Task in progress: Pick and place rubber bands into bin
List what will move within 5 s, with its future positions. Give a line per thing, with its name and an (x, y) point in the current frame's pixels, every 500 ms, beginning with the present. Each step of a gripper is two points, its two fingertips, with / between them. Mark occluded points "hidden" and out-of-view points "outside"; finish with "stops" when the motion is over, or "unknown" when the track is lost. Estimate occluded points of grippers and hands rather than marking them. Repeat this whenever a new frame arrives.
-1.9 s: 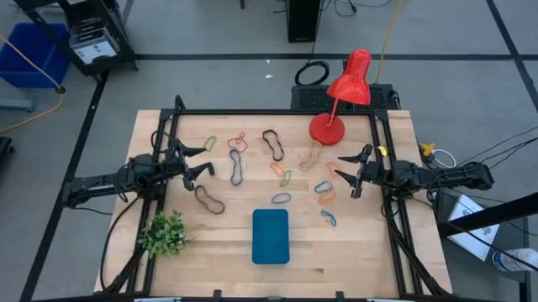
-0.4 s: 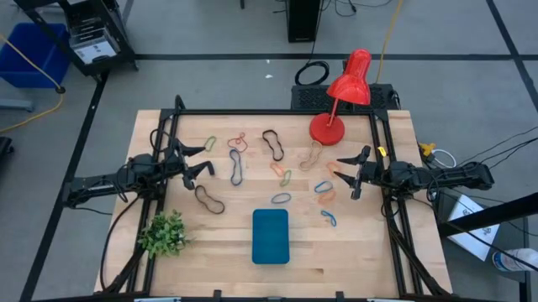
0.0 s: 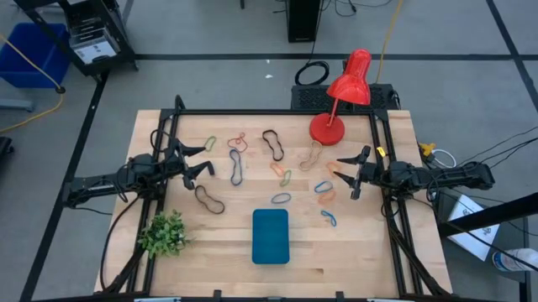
light blue rubber band: (324, 187) (324, 187) (324, 187) (324, 187) (317, 186) (310, 185) (301, 188) (291, 207) (281, 225) (277, 232) (276, 230)
robot's right gripper: (333, 172)/(336, 161) (327, 174)/(329, 164) (326, 184)/(327, 176) (328, 186)/(329, 180) (327, 181)/(327, 181) (312, 164)/(312, 164) (296, 187)/(296, 187) (275, 212)/(275, 212) (272, 225)/(272, 225) stops

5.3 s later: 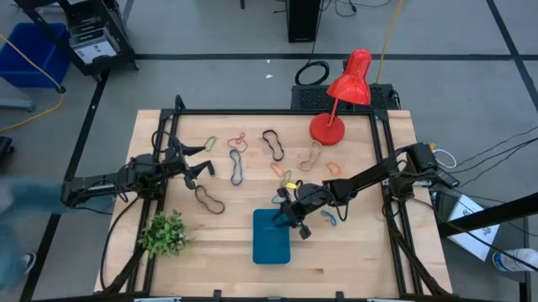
twisted bright blue rubber band: (330, 217) hidden hidden hidden hidden hidden (303, 186) (302, 175) (291, 181) (272, 215) (274, 233)
robot's right gripper: (274, 226)/(271, 220) (305, 213)/(304, 205) (323, 209)/(325, 202) (323, 216)/(325, 209) (326, 217)/(327, 212) (323, 212)/(323, 212) (301, 180)/(301, 180) (300, 153)/(300, 153) (287, 178)/(287, 178) (264, 208)/(264, 208) (263, 225)/(263, 225)

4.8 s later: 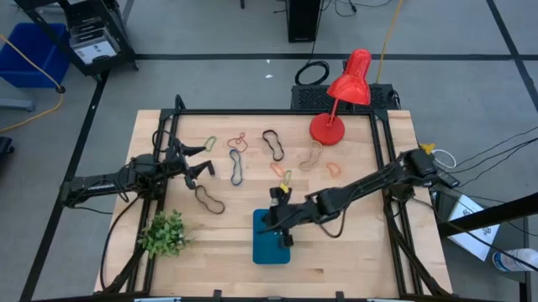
pale orange rubber band: hidden (327, 197) (327, 197) (327, 197) hidden hidden hidden (327, 197) (327, 197) (318, 199) (297, 207)
robot's right gripper: (261, 220)/(261, 220) (267, 229)/(267, 229) (271, 227)/(271, 226) (271, 229)/(270, 223) (290, 217)/(289, 209) (313, 203)/(312, 194) (322, 197)/(322, 192) (326, 194)/(326, 191) (328, 196)/(328, 196) (324, 190)/(324, 190) (301, 179)/(301, 179)

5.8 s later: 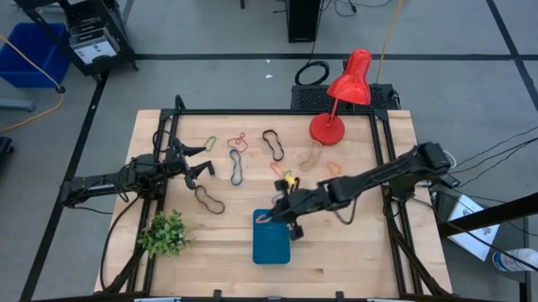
pale orange rubber band: (264, 219) (268, 221) (272, 224) (276, 226) stops
robot's right gripper: (267, 216)/(267, 216) (270, 225)/(270, 225) (276, 224)/(276, 224) (276, 224)/(275, 223) (276, 227)/(275, 220) (293, 213)/(292, 204) (324, 169)/(328, 163) (335, 168)/(340, 164) (335, 171)/(340, 168) (337, 170)/(337, 170) (332, 167)/(332, 167)

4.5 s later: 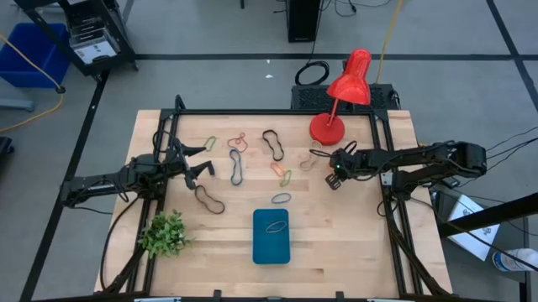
orange rubber band: (334, 169) (334, 169) hidden (294, 186) (271, 214) (269, 225) stops
robot's right gripper: (337, 170)/(337, 170) (332, 167)/(332, 167) (303, 165)/(303, 165) (291, 177)/(291, 177) (262, 211)/(262, 211) (269, 218)/(269, 218) (273, 220)/(273, 220) (273, 220)/(273, 219) (273, 222)/(273, 217) (276, 216)/(274, 206) (294, 169)/(296, 160)

